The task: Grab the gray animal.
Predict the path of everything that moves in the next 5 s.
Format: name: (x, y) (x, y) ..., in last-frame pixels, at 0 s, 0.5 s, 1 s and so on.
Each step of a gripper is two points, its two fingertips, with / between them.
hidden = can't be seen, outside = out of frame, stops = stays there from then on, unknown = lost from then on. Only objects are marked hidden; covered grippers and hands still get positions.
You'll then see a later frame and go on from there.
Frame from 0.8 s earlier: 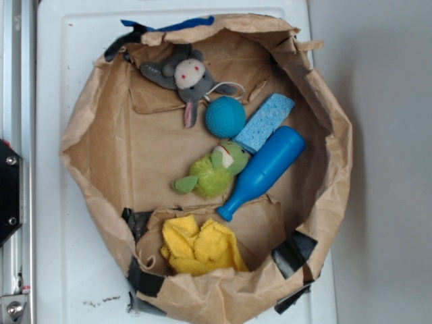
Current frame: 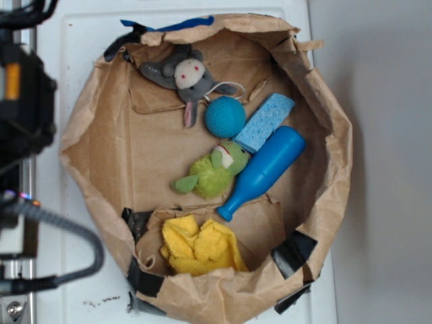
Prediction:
black robot gripper: (37, 125)/(24, 81) (133, 114)/(108, 78) (192, 125)/(159, 93) (213, 132)/(175, 101) (209, 126)/(173, 96) (204, 119)/(169, 90) (199, 111)/(165, 84) (210, 118)/(176, 91) (208, 96)/(174, 70) (209, 83)/(175, 58) (214, 82)/(180, 57)

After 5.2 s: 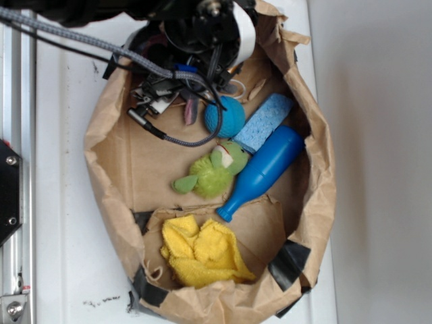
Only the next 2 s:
black robot gripper: (216, 82)/(182, 58) (222, 83)/(188, 60) (215, 86)/(187, 68) (204, 84)/(182, 70) (197, 76)/(176, 62)

